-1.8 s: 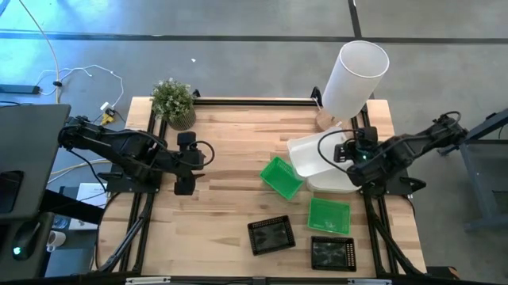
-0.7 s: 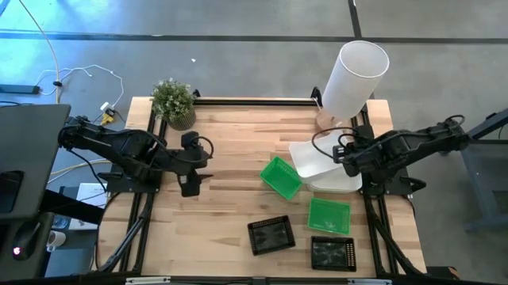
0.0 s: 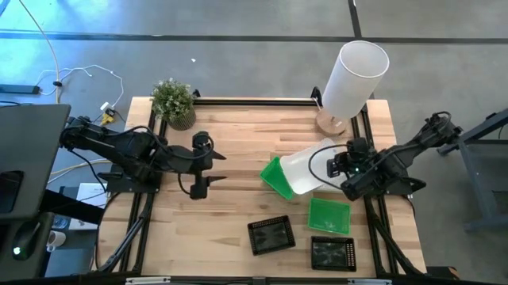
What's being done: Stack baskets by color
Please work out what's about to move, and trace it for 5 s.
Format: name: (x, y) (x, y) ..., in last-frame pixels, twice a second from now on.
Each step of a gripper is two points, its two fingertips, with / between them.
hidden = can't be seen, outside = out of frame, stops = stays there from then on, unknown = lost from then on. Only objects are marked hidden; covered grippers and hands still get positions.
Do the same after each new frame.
white plastic basket: (311, 166) (309, 165) (300, 166) (289, 168) (289, 155) (291, 125) (279, 117) (276, 120) (270, 129) stops
robot's left gripper: (226, 160)/(226, 176) (228, 162)/(227, 179) (227, 162)/(226, 179) (220, 162)/(219, 178) (219, 162)/(217, 178) (219, 162)/(217, 178) (215, 162)/(213, 177) stops
robot's right gripper: (335, 156)/(335, 156) (336, 157)/(336, 157) (324, 160)/(324, 160) (310, 164)/(310, 164) (313, 146)/(313, 146) (316, 120)/(316, 120) (302, 113)/(302, 113) (298, 117)/(298, 117) (291, 123)/(291, 123) (292, 128)/(292, 128) (294, 130)/(296, 130)

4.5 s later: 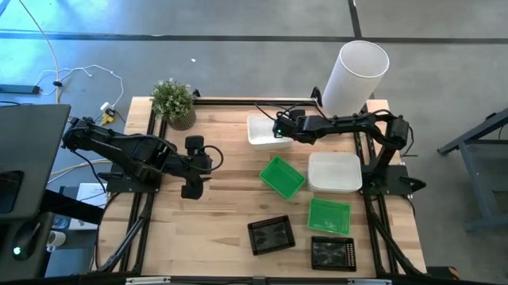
white plastic basket: (271, 131) (273, 131) (273, 131) (273, 130) (273, 130) (273, 130) (274, 130) (275, 129) (279, 129) (292, 137) (315, 151)
robot's right gripper: (292, 128)/(292, 128) (294, 130)/(296, 130) (292, 126)/(297, 126) (280, 130)/(284, 127) (268, 138)/(270, 133) (268, 145)/(269, 139) (271, 148)/(271, 143) (275, 148)/(275, 146) (274, 146)/(274, 146) (285, 153)/(285, 153) (308, 172)/(308, 172)

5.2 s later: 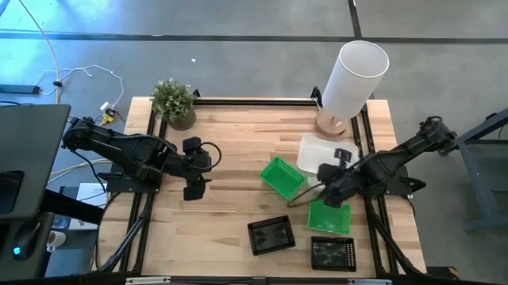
white plastic basket: (327, 157) (339, 165) (340, 168) (340, 170) stops
robot's right gripper: (321, 177)/(321, 177) (338, 186)/(338, 186) (341, 185)/(341, 185) (338, 188)/(338, 188) (338, 189)/(338, 189) (338, 193)/(339, 188) (336, 198)/(339, 189) (321, 217)/(324, 209) (318, 231)/(320, 222) (318, 241)/(319, 232) (318, 245)/(320, 236)

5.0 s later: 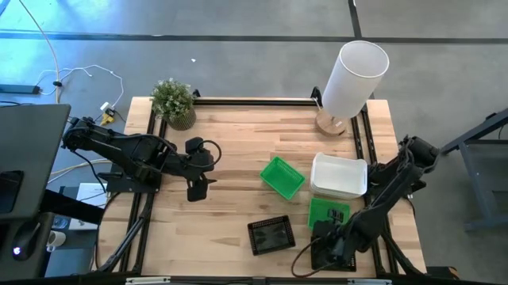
black plastic basket: (333, 253) (333, 253) (331, 257) (326, 257) (312, 241) (290, 233) (276, 229) (275, 231) stops
robot's left gripper: (215, 164)/(216, 180) (215, 165)/(216, 180) (214, 164)/(215, 180) (209, 172)/(210, 186) (206, 182)/(208, 196) stops
robot's right gripper: (318, 245)/(320, 236) (318, 245)/(319, 236) (321, 243)/(321, 243) (318, 240)/(318, 240) (301, 224)/(301, 224) (274, 211)/(274, 211) (260, 224)/(260, 224) (258, 225)/(258, 225) (259, 222)/(259, 222) (259, 221)/(259, 221) (261, 224)/(261, 216)

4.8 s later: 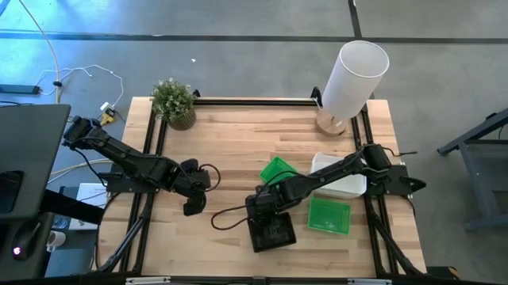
robot's left gripper: (203, 184)/(204, 197) (205, 181)/(205, 195) (222, 186)/(220, 200) (232, 176)/(229, 191) (233, 168)/(231, 182) (233, 169)/(231, 184) (233, 169)/(231, 184) (233, 169)/(231, 184) (233, 169)/(231, 184) (228, 170)/(226, 184) (222, 169)/(220, 183)
robot's right gripper: (260, 222)/(259, 218) (263, 222)/(264, 214) (275, 219)/(277, 211) (291, 210)/(295, 203) (304, 228)/(308, 221) (315, 238)/(318, 230) (316, 232)/(319, 225) (320, 228)/(322, 221) (320, 228)/(321, 227) (323, 230)/(323, 230) (315, 228)/(315, 228)

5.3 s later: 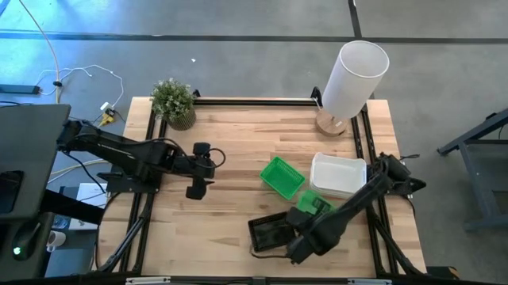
green plastic basket: (317, 212) (305, 198) (292, 183) (285, 174) (288, 176) (287, 177) stops
robot's left gripper: (216, 167)/(214, 181) (204, 163)/(203, 177) (200, 161)/(199, 175) stops
robot's right gripper: (303, 222)/(303, 222) (279, 198)/(279, 198) (268, 178)/(268, 178) (272, 180)/(272, 180) (271, 180)/(271, 180) (273, 185)/(273, 185) (269, 185)/(270, 182) (270, 186)/(271, 180) (269, 191)/(272, 183) (282, 201)/(285, 193) (285, 191)/(288, 182)

